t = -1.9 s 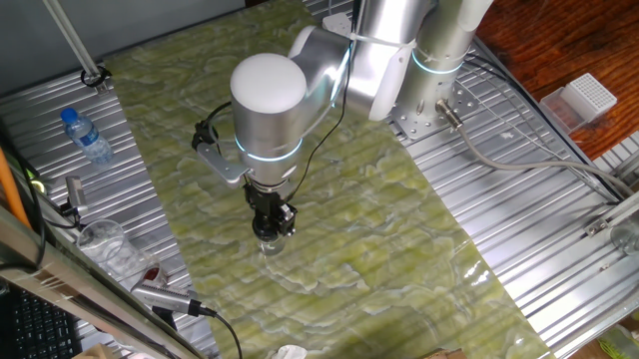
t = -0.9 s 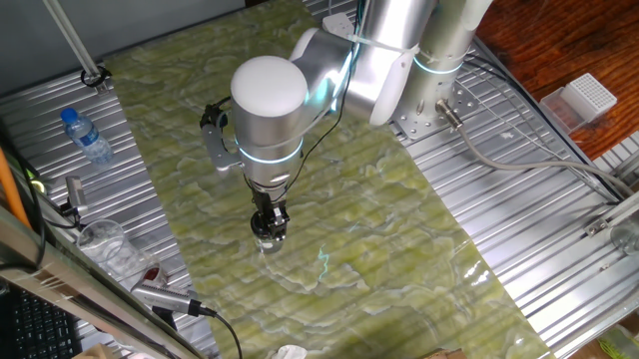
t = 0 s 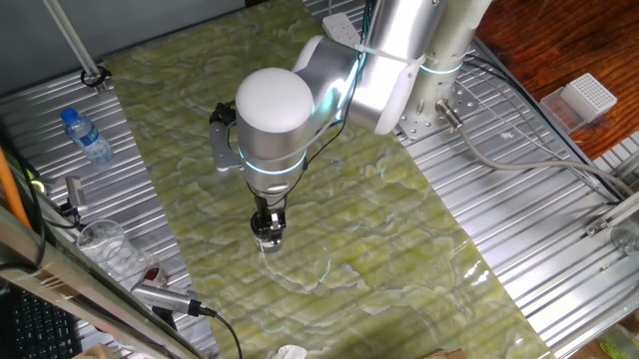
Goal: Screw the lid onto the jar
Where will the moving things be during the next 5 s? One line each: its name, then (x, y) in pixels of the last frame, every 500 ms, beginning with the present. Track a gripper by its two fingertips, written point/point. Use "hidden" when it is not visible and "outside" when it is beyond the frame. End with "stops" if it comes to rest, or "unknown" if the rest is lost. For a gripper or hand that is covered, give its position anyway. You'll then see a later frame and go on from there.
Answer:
gripper: (271, 235)/(266, 208) (274, 233)/(267, 208) (276, 237)/(266, 203) (276, 239)/(263, 198) (275, 237)/(263, 196) (273, 230)/(256, 191) (263, 223)/(242, 185) (262, 221)/(243, 189) (264, 218)/(242, 192) (265, 217)/(242, 193) (270, 219)/(245, 186)

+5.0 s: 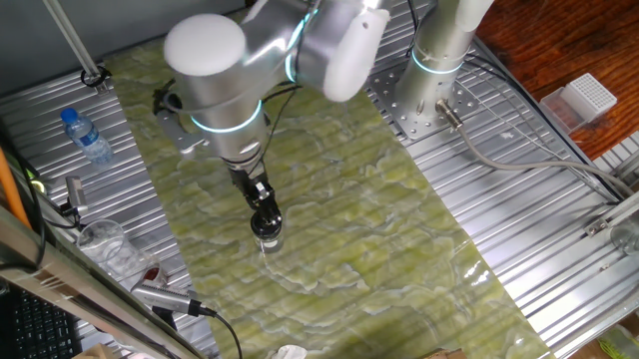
gripper: (270, 219)/(245, 186) (276, 219)/(256, 193) (279, 230)/(256, 196) (280, 234)/(257, 199) (278, 239)/(255, 204) (275, 236)/(258, 208) (273, 235)/(259, 210) (270, 235)/(260, 211) stops

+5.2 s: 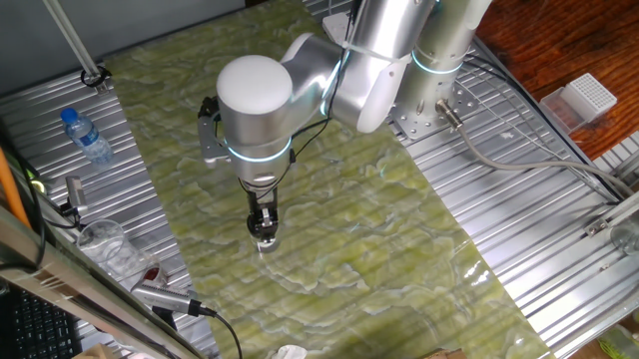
gripper: (266, 235)/(261, 210) (267, 235)/(258, 210) (274, 239)/(253, 202) (280, 234)/(246, 206) (284, 225)/(241, 210) (284, 215)/(239, 211) (278, 212)/(241, 215) (280, 212)/(236, 217) (277, 214)/(240, 217) stops

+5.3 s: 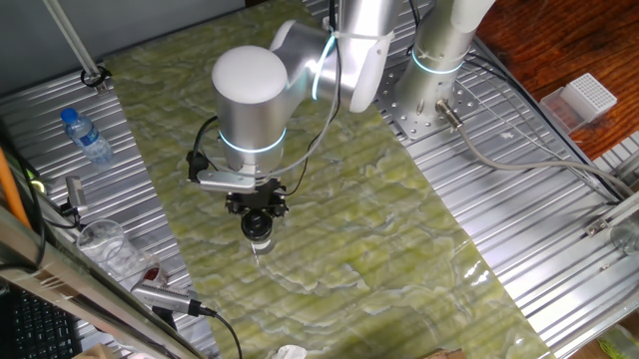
black jar lid: (257, 224) (255, 224) (253, 225) (251, 225) (249, 224) (248, 224) (246, 224) (245, 226) stops
gripper: (271, 218)/(244, 216) (270, 220)/(244, 214) (269, 222)/(244, 212) (268, 224)/(245, 210) (266, 226)/(246, 209) (264, 227)/(248, 208) (262, 228)/(249, 207) (261, 228)/(249, 207) (262, 230)/(249, 207) (266, 233)/(245, 201) (270, 233)/(243, 201)

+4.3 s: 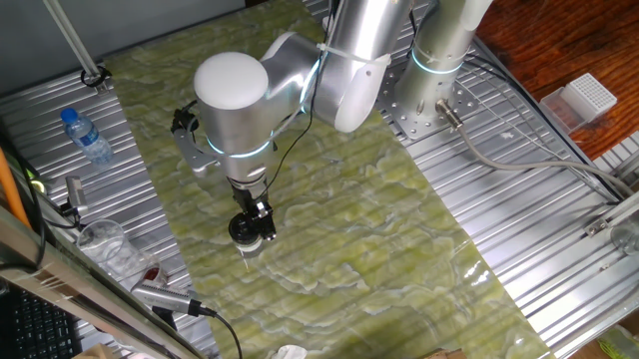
gripper: (264, 234)/(246, 204) (268, 233)/(244, 200) (274, 228)/(242, 201) (274, 218)/(242, 202) (277, 208)/(238, 195) (277, 208)/(234, 195) (274, 208)/(235, 196) (271, 209)/(237, 200) (269, 212)/(235, 202) (266, 215)/(233, 205) (265, 218)/(231, 209)

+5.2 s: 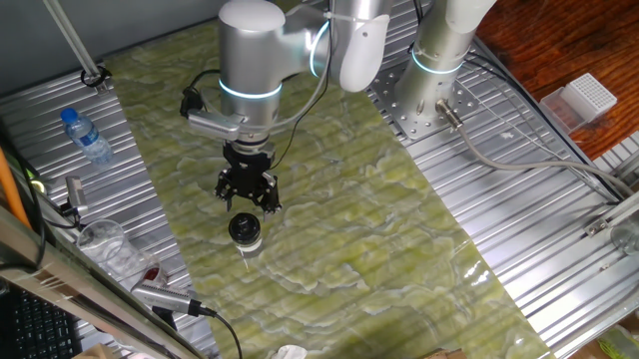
gripper: (264, 219)/(230, 209) (261, 222)/(227, 212) (261, 226)/(226, 216) (260, 228)/(226, 219) (261, 229)/(227, 219) (256, 231)/(230, 223) (257, 232)/(231, 222) (254, 233)/(230, 221) (258, 238)/(235, 224) (254, 236)/(232, 220) (240, 227)/(219, 209)

